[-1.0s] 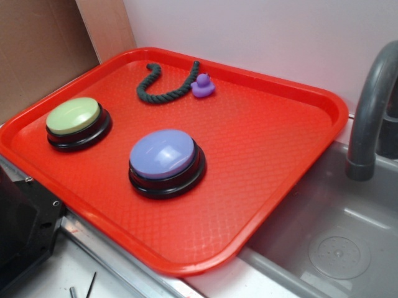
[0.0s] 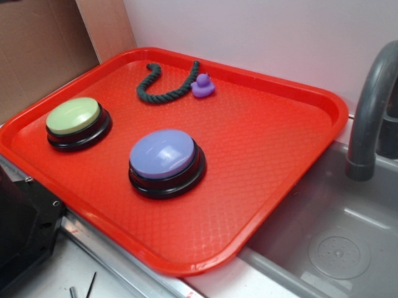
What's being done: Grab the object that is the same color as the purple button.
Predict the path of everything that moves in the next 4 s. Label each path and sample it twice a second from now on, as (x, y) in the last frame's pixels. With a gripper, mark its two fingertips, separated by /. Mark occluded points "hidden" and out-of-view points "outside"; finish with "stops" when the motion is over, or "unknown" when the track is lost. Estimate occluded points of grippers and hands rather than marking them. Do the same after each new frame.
purple rubber duck: (203, 86) (203, 86) (203, 86) (203, 86) (203, 86) (198, 80) (172, 51) (146, 22) (131, 5)
robot's right gripper: (29, 3)/outside (96, 29)/(147, 5) (146, 56)/(190, 35) (177, 79)/(217, 66) (182, 93)/(221, 82) (192, 90)/(218, 83) (189, 78)/(216, 71) (167, 42)/(199, 36) (113, 4)/(144, 1)

